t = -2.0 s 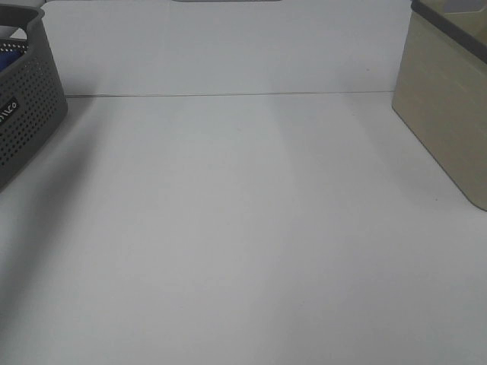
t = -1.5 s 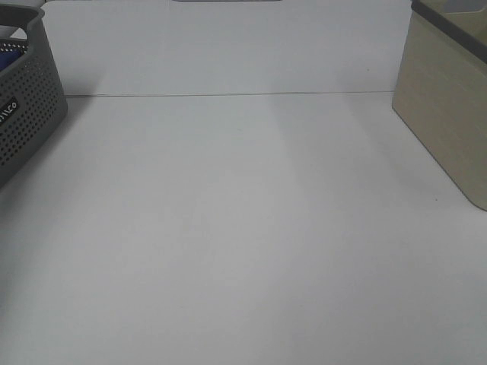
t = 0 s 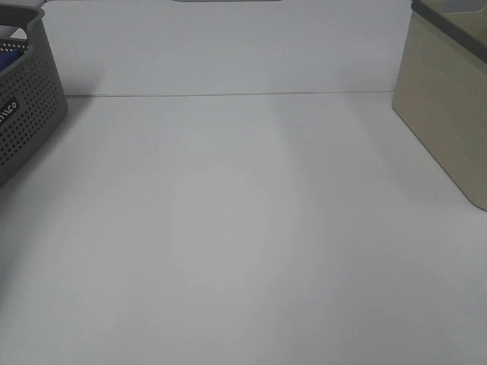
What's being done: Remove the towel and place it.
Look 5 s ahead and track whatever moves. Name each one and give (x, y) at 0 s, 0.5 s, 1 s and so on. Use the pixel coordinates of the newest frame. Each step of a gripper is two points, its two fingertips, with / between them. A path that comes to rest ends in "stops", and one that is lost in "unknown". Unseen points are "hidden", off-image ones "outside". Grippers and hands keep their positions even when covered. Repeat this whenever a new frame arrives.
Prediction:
blue towel: (8, 59) (8, 59) (8, 59) (7, 59) (8, 59) (23, 62) (39, 54) (53, 54) (71, 52) (80, 48) (82, 46)
right gripper: outside outside outside outside outside outside (459, 231)/(473, 225) (378, 133)/(398, 121) (248, 84)/(269, 74) (148, 97)/(170, 86) (113, 111)/(137, 98)

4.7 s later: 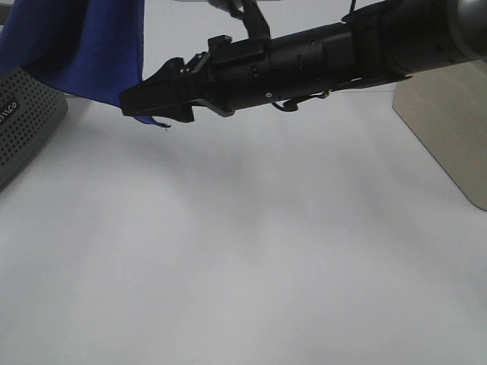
blue towel: (81, 47) (83, 46) (87, 48) (90, 51) (93, 53) (98, 52) (115, 48) (127, 42) (170, 65) (291, 95) (253, 99)
right gripper: (121, 104)/(145, 91) (108, 117)/(131, 103) (111, 118)/(131, 105) (114, 105)/(129, 97) (121, 104)/(127, 100) (131, 102)/(134, 99) (172, 88)/(172, 82) (232, 59)/(230, 52) (320, 18)/(316, 13) outside outside

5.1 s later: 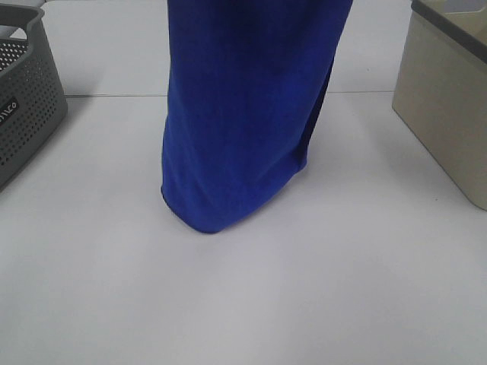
blue towel: (247, 100) (219, 77) (207, 62) (211, 54) (208, 62) (216, 65) (208, 61) (218, 73) (213, 81) (197, 87) (185, 102)

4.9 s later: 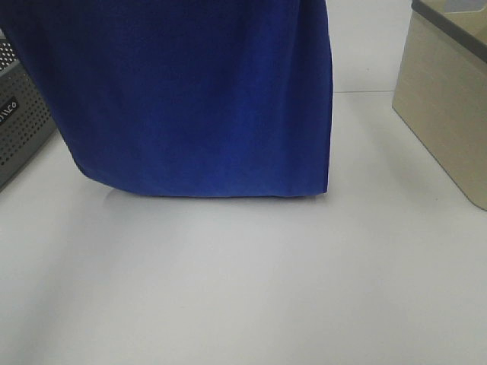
blue towel: (184, 92) (187, 129) (190, 166) (198, 208) (208, 253) (209, 266) (214, 267) stops
right gripper: outside outside (406, 161)/(412, 169) (415, 225)/(421, 231) (431, 332)/(437, 336) outside outside outside outside outside outside

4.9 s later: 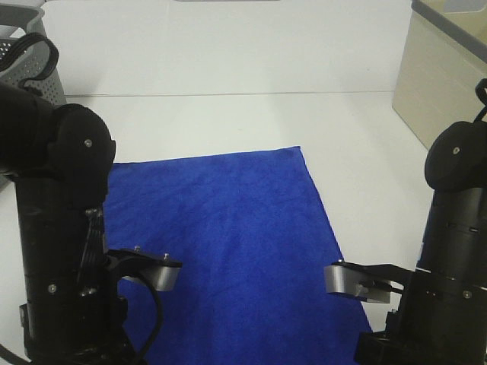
left gripper: outside outside outside (91, 296)/(140, 326) (68, 260)/(118, 281) (24, 216)/(77, 223) (10, 189)/(62, 193) (27, 167)/(75, 169) (53, 166)/(98, 165) (75, 165)/(118, 164) (84, 172)/(126, 170)
right gripper: outside outside outside outside outside (307, 158)/(344, 156) (303, 142)/(337, 142) (298, 125)/(328, 127) (300, 124)/(330, 125) (299, 133)/(336, 134) (294, 142)/(331, 143)

